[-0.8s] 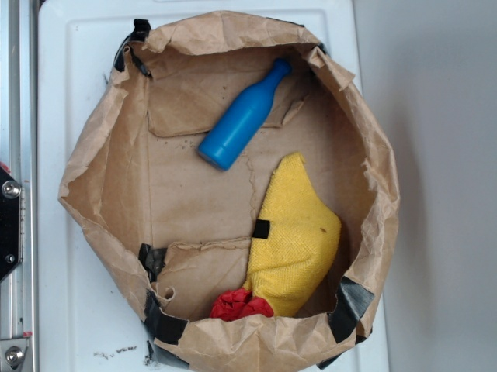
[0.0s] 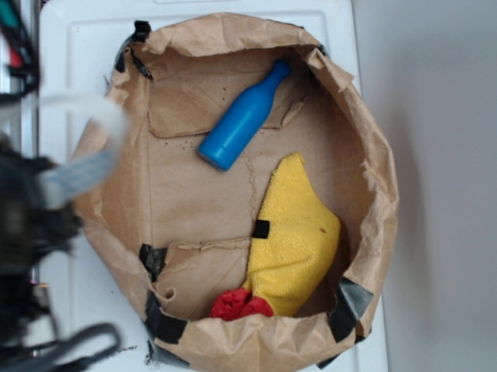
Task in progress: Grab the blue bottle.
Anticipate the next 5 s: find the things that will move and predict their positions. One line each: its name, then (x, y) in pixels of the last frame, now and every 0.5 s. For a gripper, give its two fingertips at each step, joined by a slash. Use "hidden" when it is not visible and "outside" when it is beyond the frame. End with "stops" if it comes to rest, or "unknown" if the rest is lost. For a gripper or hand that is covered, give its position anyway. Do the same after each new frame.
black robot gripper: outside outside (262, 235)/(251, 165) (259, 182)/(226, 115) (224, 169)/(196, 108) (217, 181)/(189, 117) (224, 206)/(196, 141) (221, 222)/(196, 159) (216, 236)/(194, 170) (251, 207)/(224, 141) (280, 174)/(255, 112)

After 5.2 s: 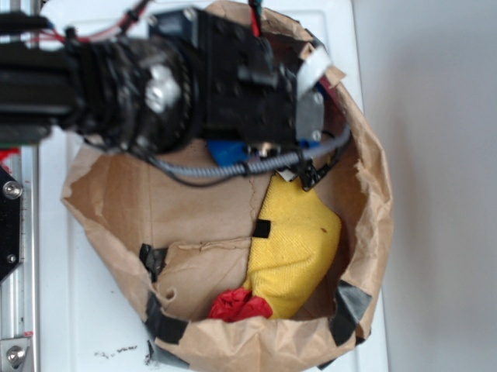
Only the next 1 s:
blue plastic bottle: (242, 116) (229, 136) (215, 156)
black robot gripper: (284, 164)/(261, 101) (273, 181)/(250, 119) (262, 198)/(239, 138)

